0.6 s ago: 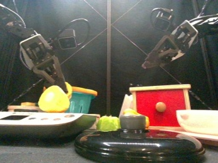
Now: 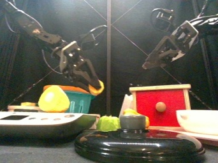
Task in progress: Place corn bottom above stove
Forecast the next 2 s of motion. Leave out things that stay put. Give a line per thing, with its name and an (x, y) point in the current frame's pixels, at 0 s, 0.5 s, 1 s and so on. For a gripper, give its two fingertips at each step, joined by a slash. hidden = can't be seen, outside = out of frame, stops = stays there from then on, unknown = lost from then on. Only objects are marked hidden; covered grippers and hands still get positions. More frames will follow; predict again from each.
yellow toy corn piece: (96, 87) (113, 101) (114, 108) (111, 115) (108, 119)
teal basket with orange handles: (70, 101) (68, 102) (65, 102) stops
left gripper: (100, 88)/(92, 92) (117, 102)/(109, 104) (119, 107)/(110, 108) (121, 102)/(112, 105) (122, 95)/(114, 100)

